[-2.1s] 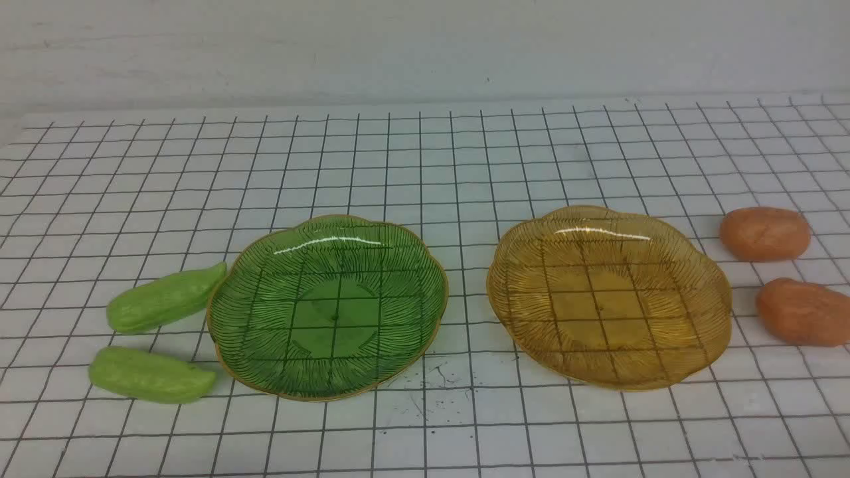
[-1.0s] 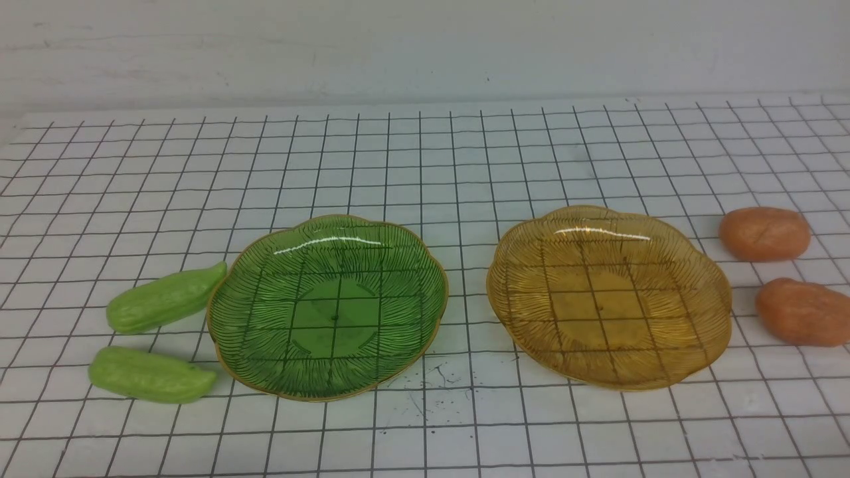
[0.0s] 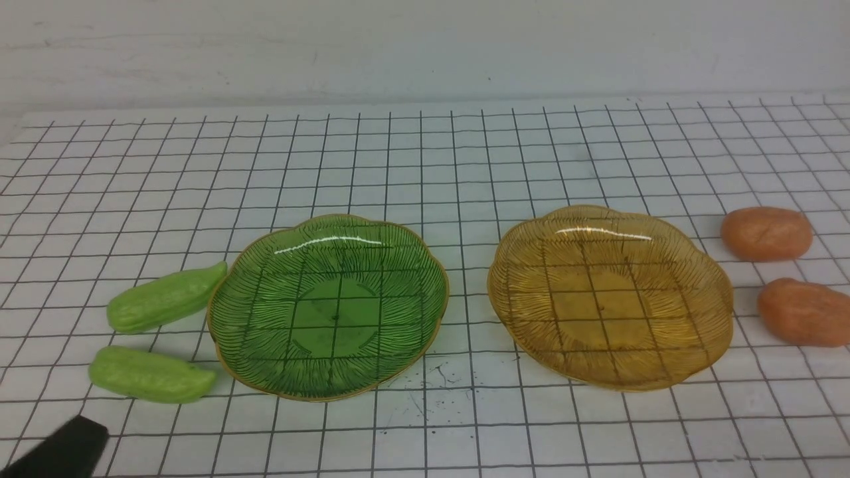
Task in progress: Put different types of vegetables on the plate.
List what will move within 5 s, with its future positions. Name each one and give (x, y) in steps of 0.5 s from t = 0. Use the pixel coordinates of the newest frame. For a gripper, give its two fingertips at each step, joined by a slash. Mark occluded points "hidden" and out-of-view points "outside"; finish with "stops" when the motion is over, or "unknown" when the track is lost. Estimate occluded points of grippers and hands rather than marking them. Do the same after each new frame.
brown potato: (806, 312) (806, 312) (806, 312) (806, 312) (809, 312) (821, 303) (821, 208) (644, 244) (600, 274) (584, 271) (584, 273)
robot's left gripper: (95, 432)/(95, 432) (197, 372)/(197, 372) (302, 413)/(302, 413) (300, 415)/(300, 415) (297, 416)/(297, 416) (297, 416)/(297, 416) (298, 415)/(298, 415) (308, 402)/(308, 402) (310, 408)/(310, 408) stops
robot's right gripper: outside outside outside (829, 308)/(848, 299) (800, 344)/outside (826, 344)/outside (808, 250)/outside (602, 279)/(652, 276) (607, 271)/(674, 260) (788, 201)/(792, 202) (817, 212)/outside

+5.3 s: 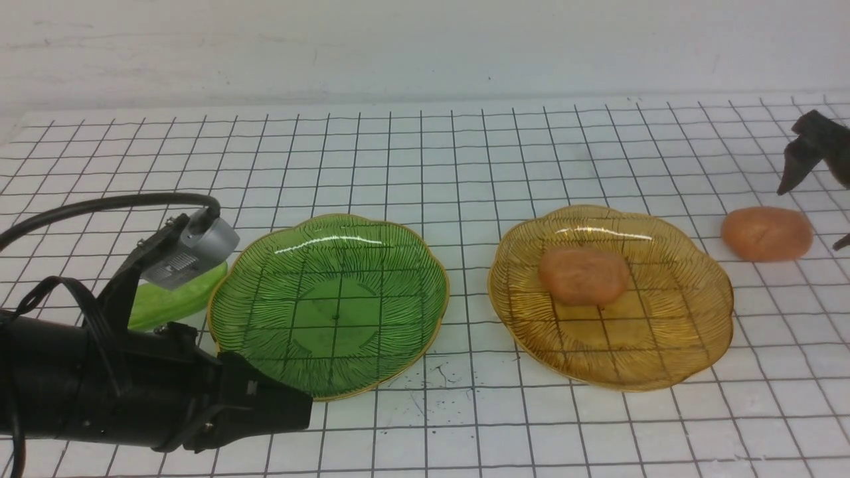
brown potato: (584, 275) (584, 279) (584, 283) (580, 284) (560, 270) (549, 260) stops
brown potato: (766, 234) (746, 202) (726, 171) (703, 161) (665, 235) (633, 300) (645, 288) (647, 275) (662, 272) stops
green gourd: (151, 374) (151, 374) (151, 374) (151, 374) (151, 374) (151, 374) (153, 374) (148, 378) (171, 256) (305, 298) (336, 325)
robot's left gripper: (306, 414)/(306, 414) (306, 413)/(306, 413) (304, 410)/(305, 410) (244, 341)/(253, 339) (151, 329)/(206, 322) (76, 383)/(146, 361) (125, 387)/(172, 343) (146, 412)/(185, 375) (116, 291)/(162, 280) (313, 289)/(352, 294) (252, 236)/(306, 250)
robot's right gripper: (789, 194)/(842, 242) (752, 226)/(789, 273) (770, 160)/(814, 191) (650, 185)/(703, 195) (626, 259)/(694, 258) (634, 191)/(706, 199) (643, 187)/(704, 192) (643, 187)/(704, 192) (643, 187)/(704, 192) (639, 198)/(699, 202) (640, 199)/(699, 201)

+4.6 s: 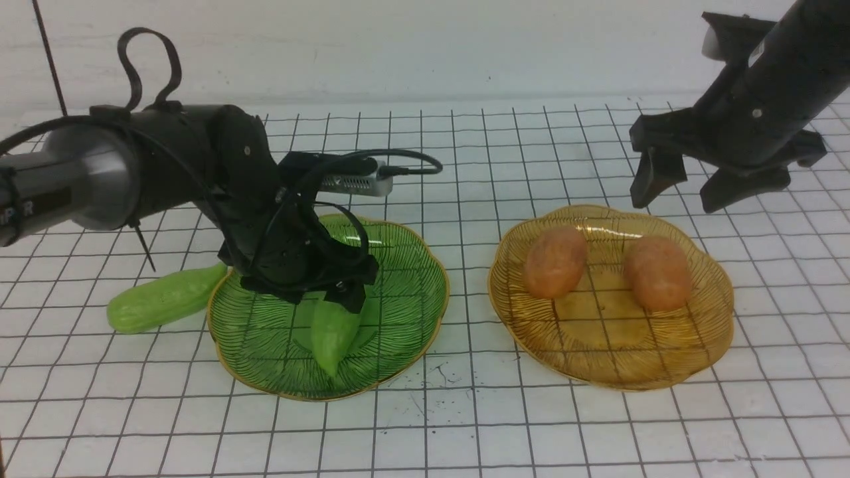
green gourd: (165, 299) (165, 299) (165, 299) (166, 293) (156, 273) (170, 237) (243, 212) (298, 261) (318, 280) stops
robot's left gripper: (310, 298)/(359, 306) (234, 229)/(275, 242) (97, 267)/(101, 268) (142, 289)/(180, 310) (160, 295)/(191, 319) (144, 210)/(181, 222) (250, 226)/(285, 228) (262, 264)/(314, 259) (264, 206)/(294, 203) (279, 205)/(279, 205) (272, 206)/(272, 206)
robot's right gripper: (639, 198)/(699, 202) (641, 199)/(700, 201) (638, 215)/(697, 215) (636, 221)/(694, 221) (635, 221)/(693, 222) (626, 220)/(684, 223) (637, 222)/(670, 222) (722, 176)/(730, 175) outside outside outside

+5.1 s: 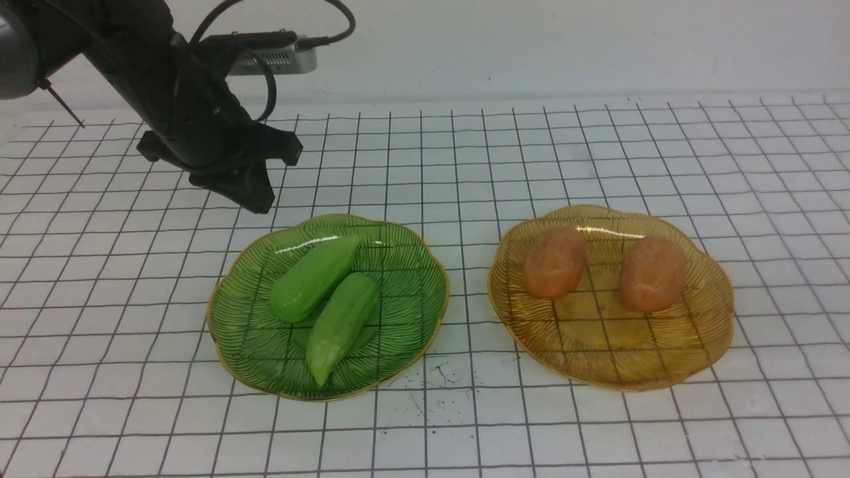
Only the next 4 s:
robot's left gripper: (267, 206)/(267, 206) (233, 200)/(233, 200) outside outside outside (42, 474)/(42, 474) outside stops

